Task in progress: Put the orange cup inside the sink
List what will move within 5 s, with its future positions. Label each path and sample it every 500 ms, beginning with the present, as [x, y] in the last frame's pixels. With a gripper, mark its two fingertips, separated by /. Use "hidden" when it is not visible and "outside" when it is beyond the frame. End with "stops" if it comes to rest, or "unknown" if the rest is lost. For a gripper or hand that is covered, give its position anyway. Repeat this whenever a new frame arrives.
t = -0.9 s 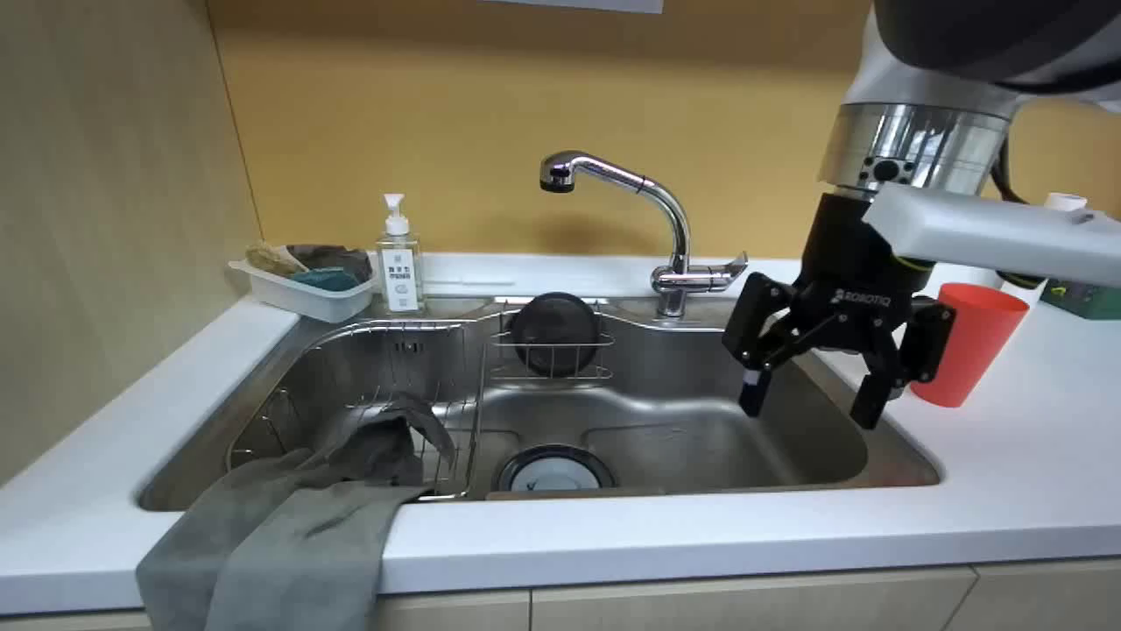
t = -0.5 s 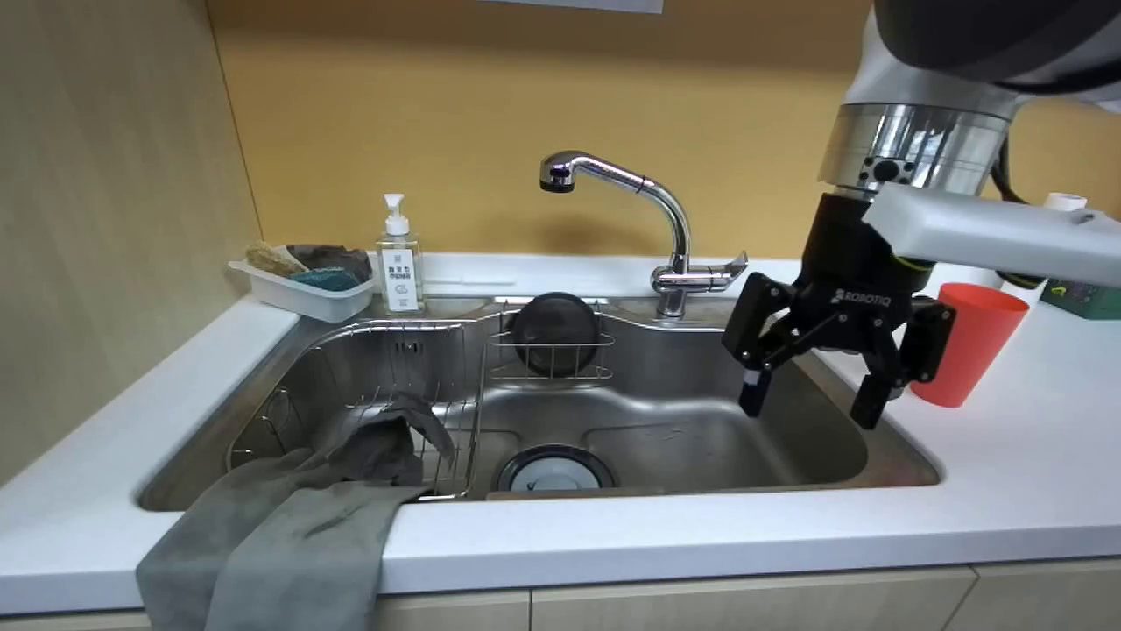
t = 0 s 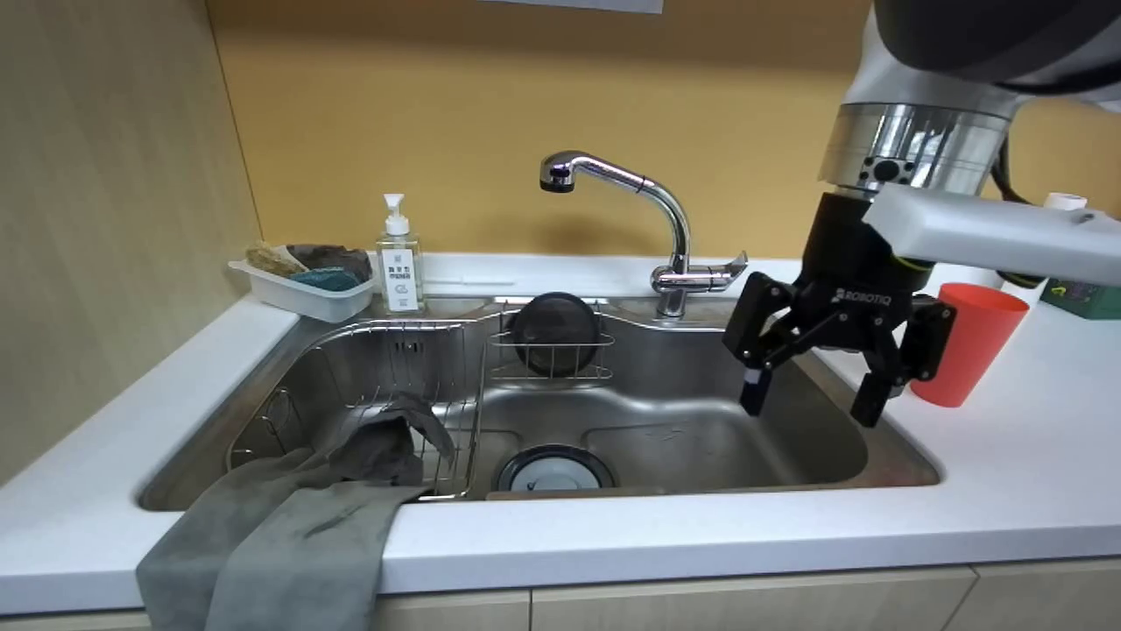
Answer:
gripper: [856, 419]/[754, 410] [948, 325]/[849, 312] [1068, 210]/[960, 195] [1094, 223]/[984, 207] [1102, 239]/[998, 224] [1080, 252]/[984, 237] [1081, 280]/[989, 260] [1060, 307]/[973, 285] [1045, 311]/[976, 293] [1018, 306]/[994, 300] [1015, 286]/[1013, 286]

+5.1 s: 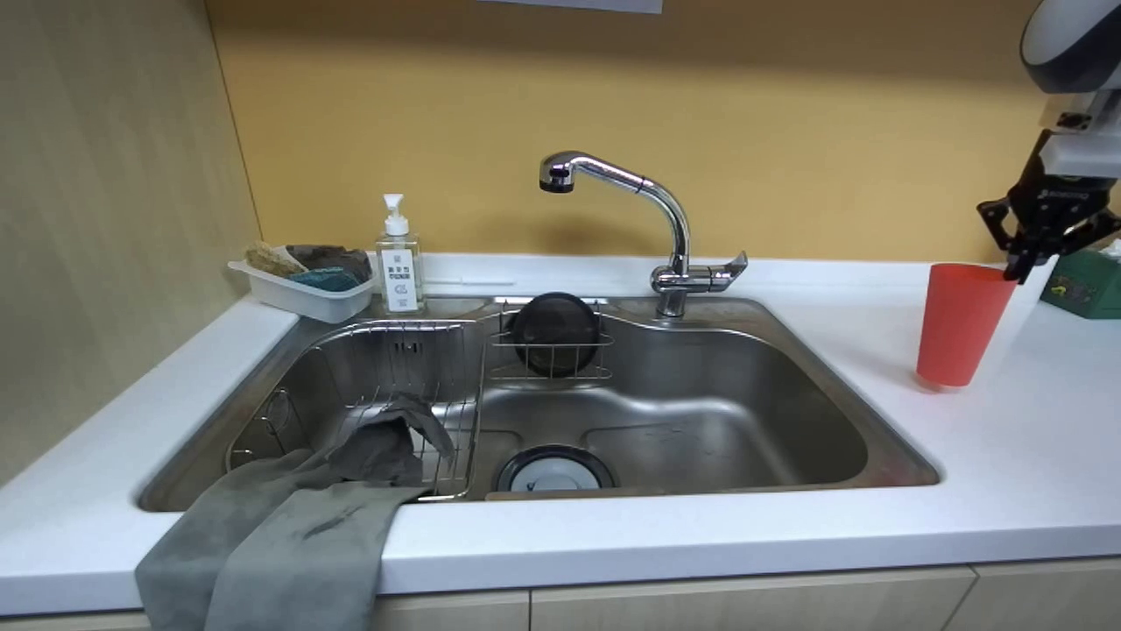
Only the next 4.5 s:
orange plastic cup: [962, 323] [890, 306] [792, 324] [777, 349] [737, 389] [717, 423] [714, 438] [715, 446] [717, 450] [721, 453]
gripper: [1014, 282]/[1012, 282] [937, 261]/[935, 261] [833, 283]/[832, 283] [824, 299]/[823, 299] [772, 348]/[771, 348] [746, 386]/[745, 386] [746, 403]/[745, 403] [746, 412]/[745, 412] [750, 419]/[745, 419] [766, 416]/[732, 415]

